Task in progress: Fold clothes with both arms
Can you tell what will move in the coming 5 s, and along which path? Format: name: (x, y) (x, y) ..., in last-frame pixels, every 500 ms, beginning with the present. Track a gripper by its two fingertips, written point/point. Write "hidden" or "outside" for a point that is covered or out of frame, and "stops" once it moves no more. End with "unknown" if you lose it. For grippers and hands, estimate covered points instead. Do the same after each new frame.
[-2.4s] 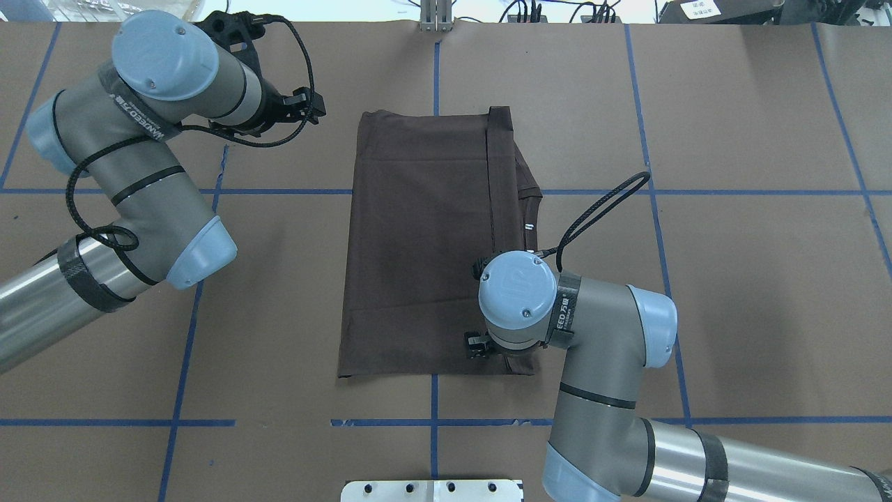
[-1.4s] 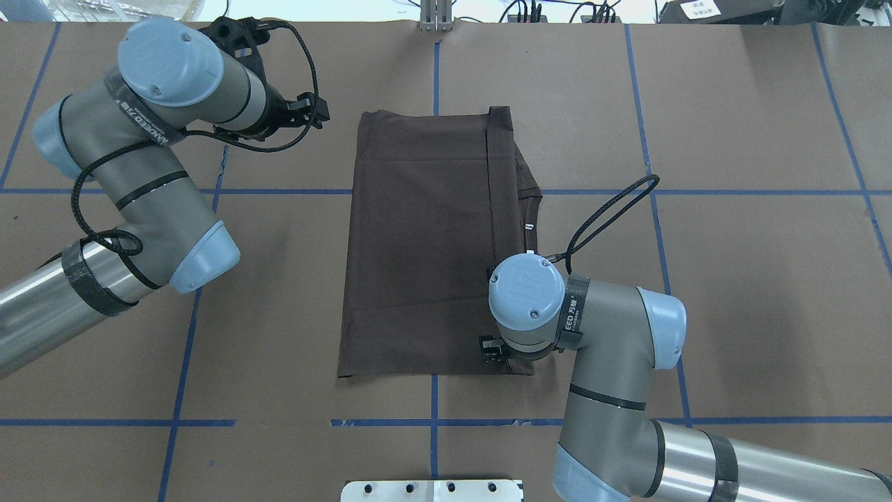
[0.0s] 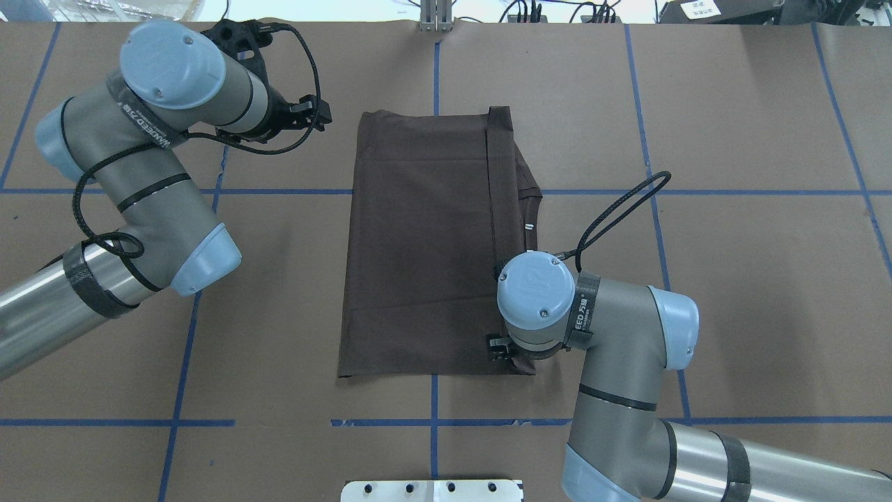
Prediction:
robot's right gripper: (511, 355)/(564, 345) (503, 358)/(556, 348) (509, 363)/(562, 353) (546, 346)/(599, 337) (558, 338)/(612, 328) (530, 325)/(583, 313) (516, 330)/(568, 317) (509, 338)/(561, 326) (512, 341)/(563, 329) (523, 337)/(574, 326) (553, 329)/(604, 319)

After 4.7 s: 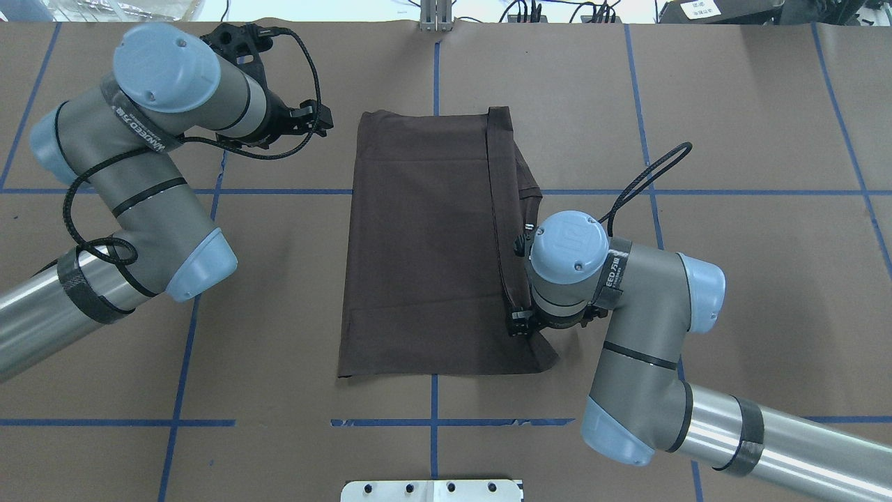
dark brown shirt: (440, 245) (442, 247) (442, 247) (442, 247) (442, 247) (442, 247) (442, 247) (448, 249) (455, 251) (463, 254) (463, 254)
robot's right gripper: (529, 333)/(580, 323) (561, 327)/(612, 316) (540, 306)/(592, 294) (505, 282)/(556, 268) (500, 276)/(536, 265) (510, 272)/(521, 269) (513, 272)/(515, 272) (533, 267)/(534, 267) (568, 280)/(569, 279) (545, 275)/(585, 267) (502, 232)/(550, 223)

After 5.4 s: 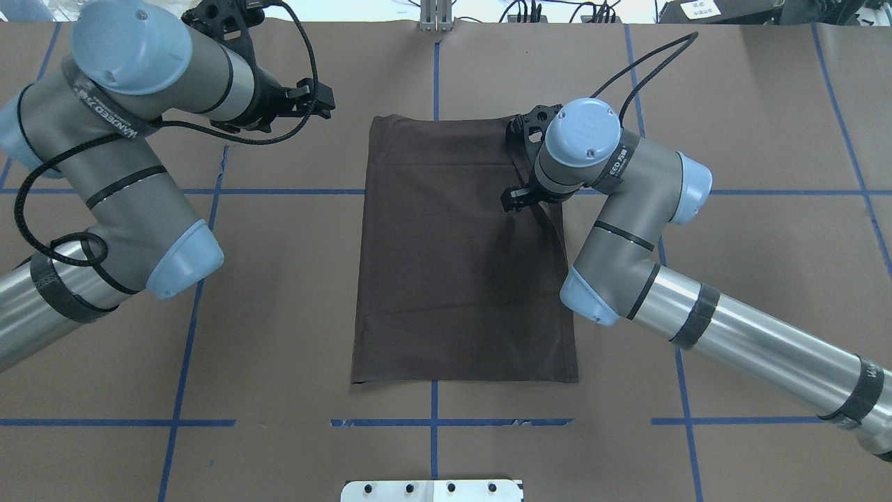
robot's left gripper: (271, 125)/(326, 113) (274, 120)/(329, 108) (275, 120)/(330, 107) (275, 122)/(330, 109) (293, 205)/(344, 179) (335, 321)/(382, 289) (347, 372)/(394, 343) (346, 375)/(389, 348) (341, 375)/(380, 352) (345, 375)/(377, 355) (361, 367)/(369, 362)
robot's right gripper: (517, 208)/(562, 195) (535, 191)/(578, 175) (547, 177)/(591, 160) (557, 162)/(601, 145) (553, 164)/(600, 156) (554, 199)/(603, 202) (533, 225)/(583, 226) (526, 230)/(576, 231) stops

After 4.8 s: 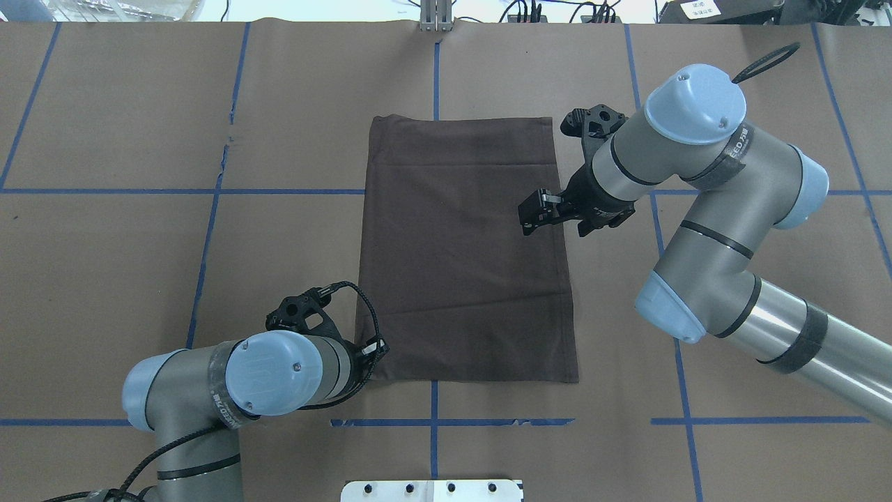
robot's right gripper: (526, 231)/(577, 232) (527, 231)/(578, 233) (500, 261)/(552, 274) (490, 316)/(537, 341) (508, 335)/(555, 363) (517, 348)/(564, 376) (516, 358)/(563, 386) (519, 363)/(550, 382) (527, 371)/(538, 378) stops

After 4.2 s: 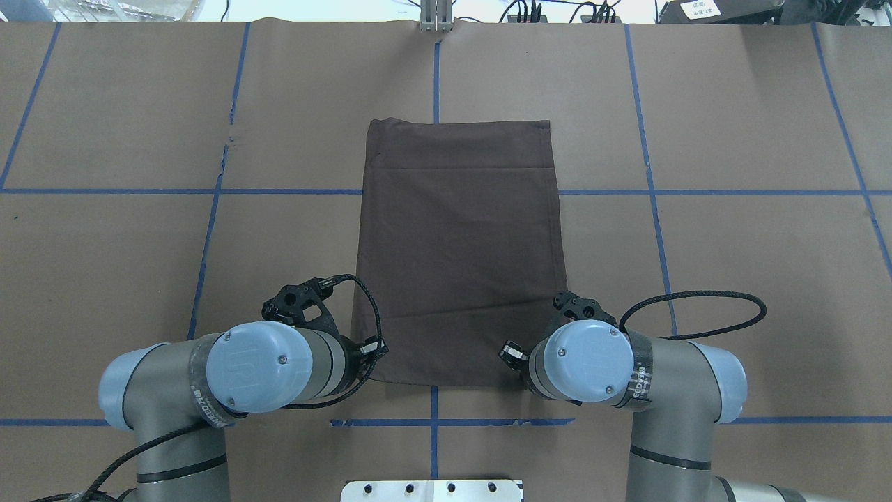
dark brown shirt: (461, 257) (461, 257) (461, 257) (461, 257) (461, 257) (461, 257) (462, 257) (463, 258) (461, 259) (457, 262) (440, 310)
robot's left gripper: (362, 363)/(363, 362) (362, 362)/(363, 362) (361, 361)/(362, 361) (361, 360)/(362, 360) (361, 361)/(362, 360) (361, 360)/(361, 360) (362, 360)/(362, 359) (362, 360)/(362, 360) (363, 360)/(363, 359) (368, 366)/(369, 365) (363, 431)/(364, 431)
robot's right gripper: (524, 371)/(539, 380) (530, 376)/(531, 376) (517, 369)/(546, 387) (512, 367)/(559, 396) (513, 369)/(557, 396) (516, 371)/(551, 393) (514, 372)/(548, 393) (518, 376)/(529, 383) (517, 371)/(519, 372) (511, 371)/(513, 372) (506, 413)/(508, 414)

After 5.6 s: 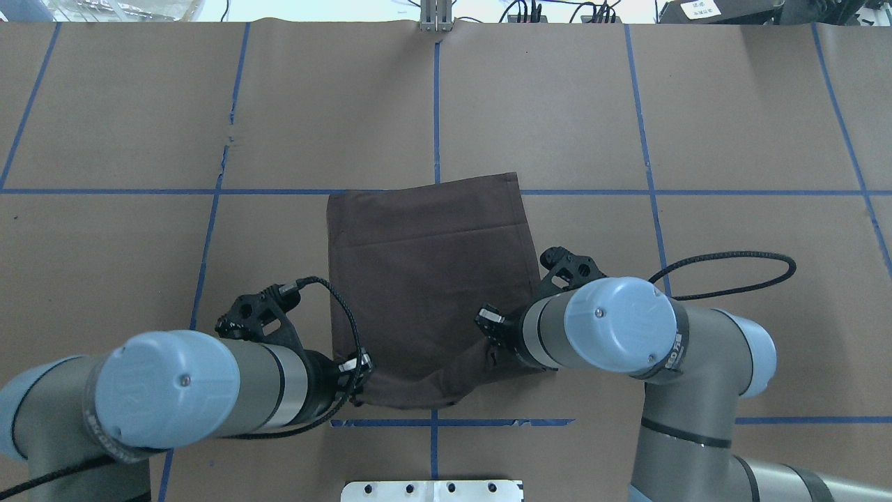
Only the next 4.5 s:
dark brown shirt: (433, 291) (438, 258) (437, 241) (436, 223) stops
robot's left gripper: (358, 386)/(358, 386) (344, 253)/(345, 253) (335, 179)/(339, 177) (291, 153)/(330, 136) (224, 128)/(271, 115) (10, 92)/(66, 104) outside outside outside outside
robot's right gripper: (496, 338)/(498, 339) (488, 224)/(489, 225) (477, 162)/(481, 165) (491, 119)/(522, 137) (575, 85)/(622, 95) (778, 87)/(827, 82) outside outside outside outside

